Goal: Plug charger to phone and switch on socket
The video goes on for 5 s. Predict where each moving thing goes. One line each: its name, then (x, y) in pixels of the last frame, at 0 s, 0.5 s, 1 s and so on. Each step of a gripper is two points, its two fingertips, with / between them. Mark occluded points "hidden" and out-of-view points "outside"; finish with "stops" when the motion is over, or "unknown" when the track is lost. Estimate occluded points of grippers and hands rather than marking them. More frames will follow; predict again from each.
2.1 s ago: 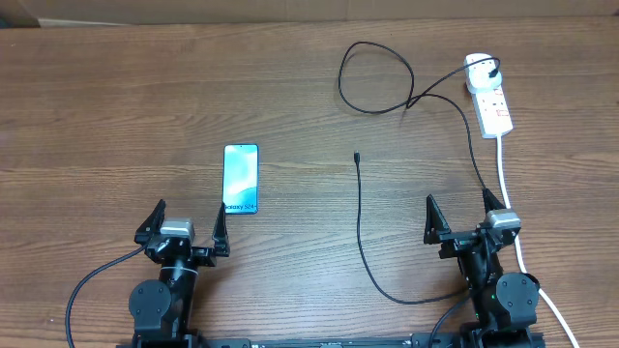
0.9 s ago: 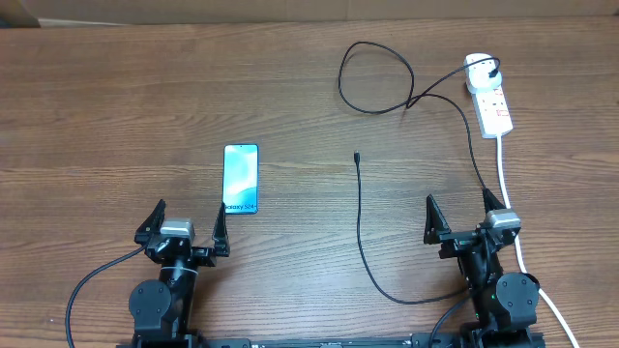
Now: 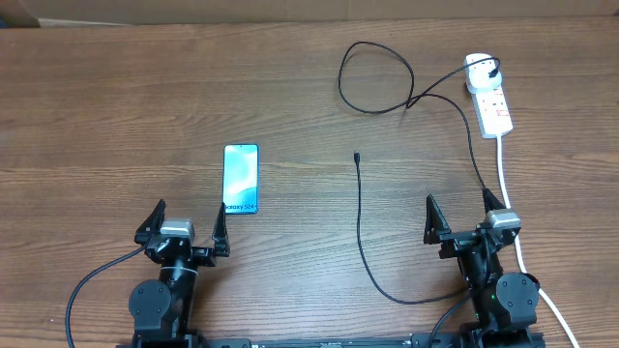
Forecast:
robot's left gripper: (166, 202)/(219, 205) (166, 202)/(219, 205) (166, 202)/(218, 205) (164, 200)/(217, 203) (154, 181)/(213, 187) (158, 145)/(217, 154) (174, 133)/(229, 137) (202, 144)/(249, 136) (216, 155)/(263, 148) (218, 173)/(262, 166) (219, 174)/(262, 173)

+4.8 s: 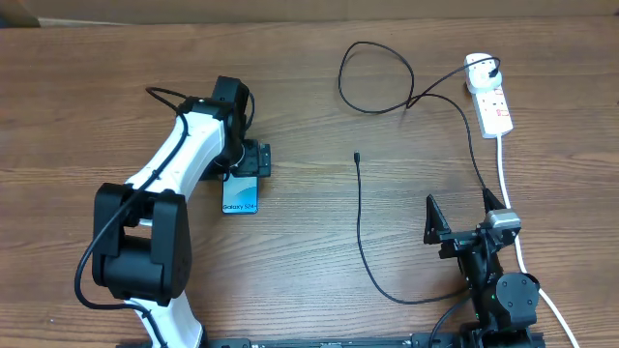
blue-screen smartphone: (241, 179) (241, 179) (241, 179) (241, 179) (241, 179) (241, 179) (241, 180) (241, 181) (241, 185) (243, 193) (251, 189)
robot's left gripper: (219, 175)/(262, 172) (220, 174)/(263, 174) (220, 171)/(262, 173) (219, 179)/(262, 180) (221, 177)/(262, 178) (221, 177)/(262, 177) (224, 177)/(256, 176) (227, 177)/(254, 176) (226, 189)/(252, 182) (227, 192)/(253, 183) (231, 181)/(257, 170)

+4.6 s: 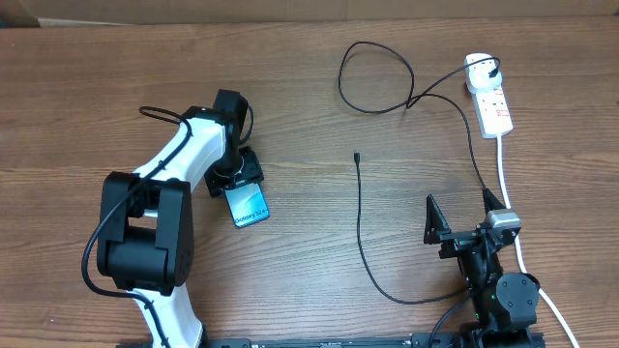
blue-screen smartphone: (243, 194) (253, 188) (263, 182) (280, 172) (299, 162) (309, 152) (309, 152) (302, 159) (290, 159) (277, 151) (277, 148)
robot's left gripper: (228, 192)/(254, 182) (232, 180)/(258, 170) (250, 178)/(275, 165) (273, 182)/(292, 159) (296, 176)/(306, 146) (305, 166)/(312, 133) (305, 166)/(312, 133) (294, 166)/(307, 139) (279, 164)/(297, 142) (259, 156)/(278, 132) (266, 160)/(281, 132)
robot's right gripper: (432, 198)/(483, 191) (432, 198)/(483, 191) (432, 198)/(483, 191) (432, 198)/(483, 191) (432, 198)/(483, 191) (432, 198)/(483, 191) (432, 198)/(483, 191) (414, 204)/(458, 193) (398, 169)/(439, 159) (363, 155)/(391, 147) (313, 155)/(335, 153)

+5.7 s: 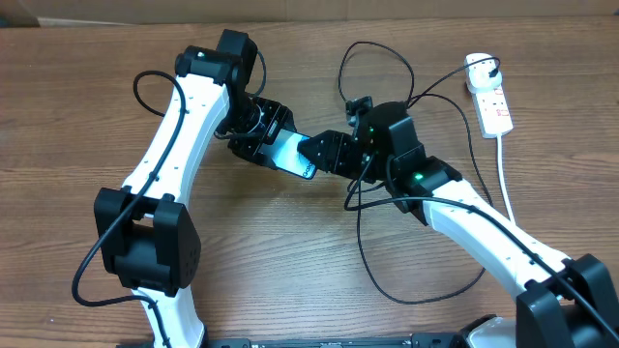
blue-screen smartphone: (287, 152) (294, 152) (298, 151) (296, 154) (295, 158) (331, 129) (335, 102) (332, 91) (330, 82) (333, 71) (337, 60)
robot's left gripper: (277, 163)/(291, 136) (284, 161)/(299, 134) (287, 161)/(302, 135) (289, 159)/(304, 133) (299, 144)/(299, 142) (266, 142)/(287, 115) (287, 123)/(308, 97) (299, 104)/(312, 82) (314, 90)/(325, 72) (320, 71)/(329, 52) (328, 49)/(332, 41)
robot's right gripper: (302, 150)/(318, 153) (300, 152)/(312, 157) (305, 152)/(312, 155) (308, 155)/(308, 156) (305, 159)/(305, 159) (347, 130)/(347, 130) (348, 104)/(348, 104) (337, 101)/(337, 101) (338, 89)/(338, 89) (338, 82)/(338, 82) (341, 73)/(341, 73)

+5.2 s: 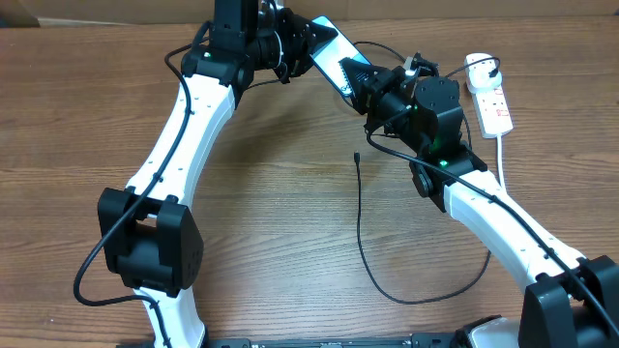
blue-screen smartphone: (339, 56) (336, 59) (334, 63) (333, 59) (332, 60) (333, 60) (335, 67) (321, 77) (294, 88) (282, 119) (269, 126)
robot's left gripper: (330, 43)/(334, 35) (331, 39)/(333, 36) (331, 39)/(333, 36) (332, 38)/(334, 35) (333, 36)/(333, 35) (334, 38)/(334, 37) (336, 43)/(337, 42) (338, 47)/(338, 47) (288, 63)/(288, 62) (283, 116)/(283, 116) (277, 112)/(277, 112)
robot's right gripper: (342, 70)/(342, 70) (340, 72)/(340, 72) (338, 74)/(338, 74) (331, 80)/(331, 80) (330, 79)/(330, 80) (331, 81)/(331, 84) (334, 83)/(335, 87) (340, 78)/(343, 91) (390, 82)/(394, 96) (392, 133)/(416, 141) (378, 145)/(415, 146)

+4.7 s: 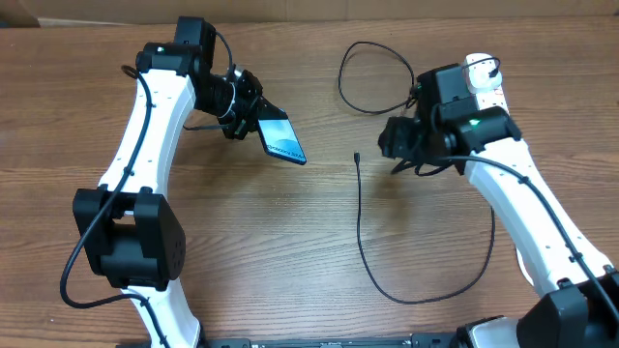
blue-screen smartphone: (280, 136) (261, 120) (263, 118) (264, 109) (264, 109) (264, 109) (264, 109) (264, 109) (264, 111) (264, 110) (265, 101)
black charger cable plug: (357, 158) (357, 158) (357, 158) (357, 158) hidden hidden hidden hidden hidden hidden (332, 155)
robot's left gripper: (283, 119)/(283, 119) (266, 100)/(266, 100) (273, 98)/(273, 98) (279, 86)/(279, 86) (279, 86)/(279, 85) (279, 86)/(279, 85) (279, 86)/(279, 85) (279, 86)/(279, 86) (279, 88)/(279, 88) (277, 88)/(277, 88) (278, 78)/(278, 78)
robot's right gripper: (382, 145)/(414, 148) (379, 147)/(405, 147) (367, 162)/(386, 160) (367, 164)/(381, 162) (361, 164)/(373, 162) (358, 164)/(369, 162) (357, 162)/(367, 160) (356, 162)/(365, 161) (357, 164)/(362, 163) (352, 174)/(352, 174) (341, 170)/(341, 170)

